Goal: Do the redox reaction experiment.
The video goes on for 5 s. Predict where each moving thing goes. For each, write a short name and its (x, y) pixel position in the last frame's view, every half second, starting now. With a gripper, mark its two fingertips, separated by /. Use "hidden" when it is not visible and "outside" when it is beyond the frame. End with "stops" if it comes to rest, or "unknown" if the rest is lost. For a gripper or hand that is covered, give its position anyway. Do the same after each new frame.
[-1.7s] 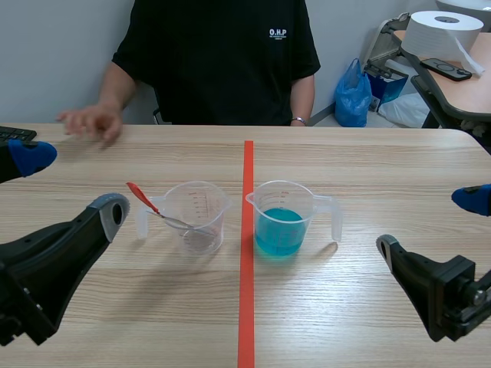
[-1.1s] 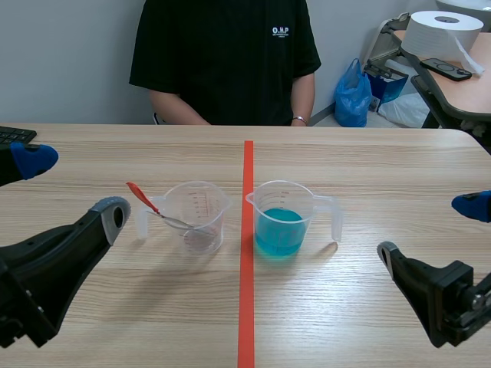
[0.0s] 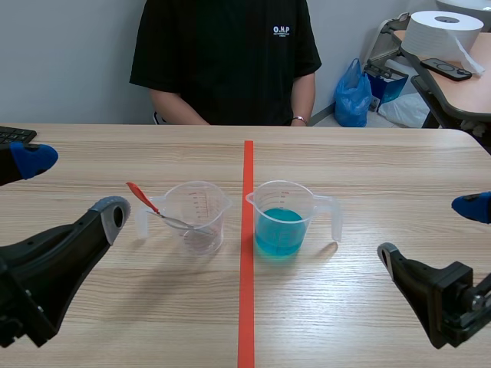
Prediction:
metal plate with red tape tab: (172, 217) (172, 217) (172, 217) (172, 217) (172, 217) (172, 217) (172, 217) (173, 216) (186, 204) (196, 193) (195, 193)
robot's left gripper: (47, 156)/(111, 196) (47, 156)/(111, 196) (47, 156)/(111, 196) (49, 240)/(85, 265) outside outside outside stops
robot's right gripper: (386, 251)/(454, 209) (384, 252)/(450, 209) (315, 212)/(376, 163) (229, 219)/(287, 158) (199, 228)/(253, 164) (155, 224)/(209, 160) (122, 219)/(178, 164) (130, 206)/(179, 160) (153, 177)/(173, 160) (175, 135)/(178, 132) (173, 138)/(174, 137)

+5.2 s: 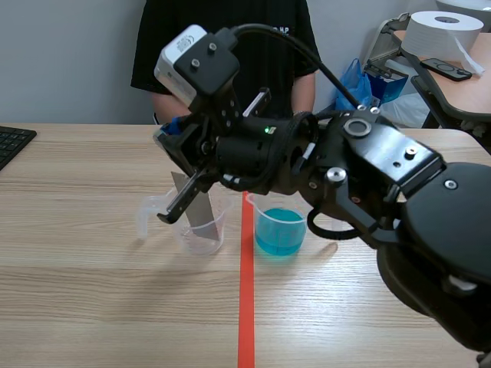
metal plate with red tape tab: (193, 195) (206, 155) (250, 123) (287, 112) (298, 120) (297, 125) stops
robot's left gripper: outside outside outside outside outside outside outside (105, 164)/(105, 164) (216, 153)/(216, 153) (221, 160)/(221, 160) (249, 142)/(249, 142)
robot's right gripper: (163, 137)/(164, 135) (174, 63)/(176, 62) outside (278, 7)/(280, 6) (290, 21)/(291, 20) (287, 25)/(288, 24) stops

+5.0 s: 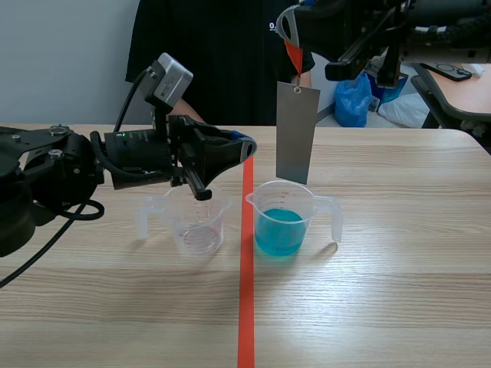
metal plate with red tape tab: (296, 126) (296, 126) (296, 126) (296, 126) (296, 126) (296, 126) (296, 126) (296, 126) (296, 126) (293, 133) (285, 151)
robot's left gripper: (249, 142)/(249, 142) (258, 141)/(258, 141) (258, 140)/(258, 140) (258, 140)/(258, 140) (258, 140)/(258, 140) (252, 142)/(252, 142) (219, 153)/(219, 153) (85, 262)/(85, 262) outside outside outside
robot's right gripper: (287, 25)/(288, 24) (287, 25)/(288, 24) (286, 25)/(288, 24) (286, 25)/(288, 24) (286, 25)/(288, 24) (286, 25)/(288, 24) (286, 24)/(288, 23) (286, 24)/(288, 23) (286, 24)/(288, 23) (286, 24)/(288, 23) (287, 45)/(289, 44)

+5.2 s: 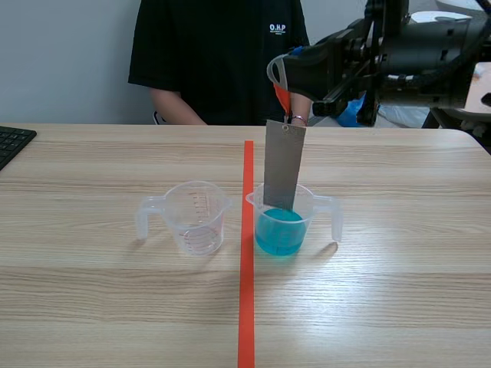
metal plate with red tape tab: (282, 158) (289, 182) (287, 191) (286, 196) (287, 197) (287, 197) (286, 183) (288, 155) (293, 123) (290, 114) (290, 113)
robot's right gripper: (276, 71)/(277, 70) (276, 114)/(277, 113) (277, 125)/(278, 125) (277, 126)/(278, 125) (277, 126)/(278, 125) (277, 126)/(278, 125) (274, 116)/(276, 115) (283, 68)/(285, 67) (288, 16)/(289, 15) outside outside

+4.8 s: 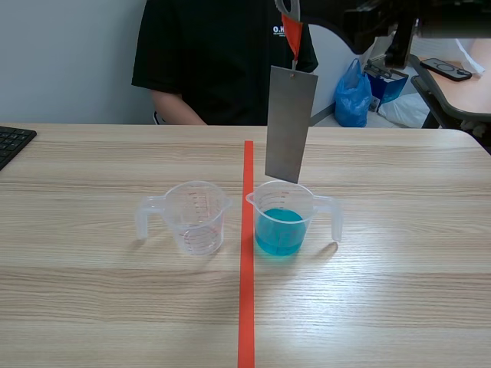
robot's left gripper: outside (9, 317)/(9, 317) (114, 211)/(114, 211) (175, 165)/(175, 165) (244, 161)/(244, 161) (246, 158)/(246, 158) (246, 158)/(246, 158) (246, 158)/(246, 158) (163, 161)/(163, 161) outside outside

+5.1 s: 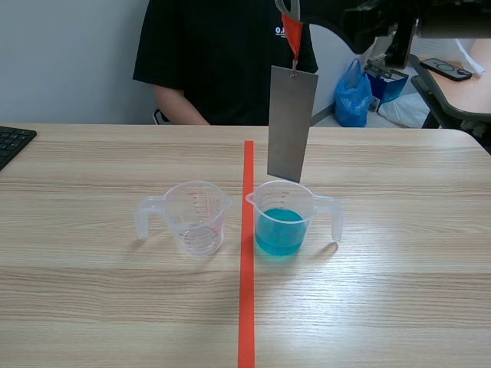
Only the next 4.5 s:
metal plate with red tape tab: (290, 113) (293, 122) (286, 145) (292, 177) (292, 195) (291, 196) (291, 196) (291, 196) (299, 163) (301, 127)
robot's right gripper: outside (288, 4)/(289, 3) (285, 44)/(286, 43) (290, 94)/(291, 94) (289, 128)/(290, 128) (287, 129)/(288, 129) (287, 129)/(288, 129) (287, 129)/(288, 129) (293, 81)/(294, 80) (296, 19)/(298, 19)

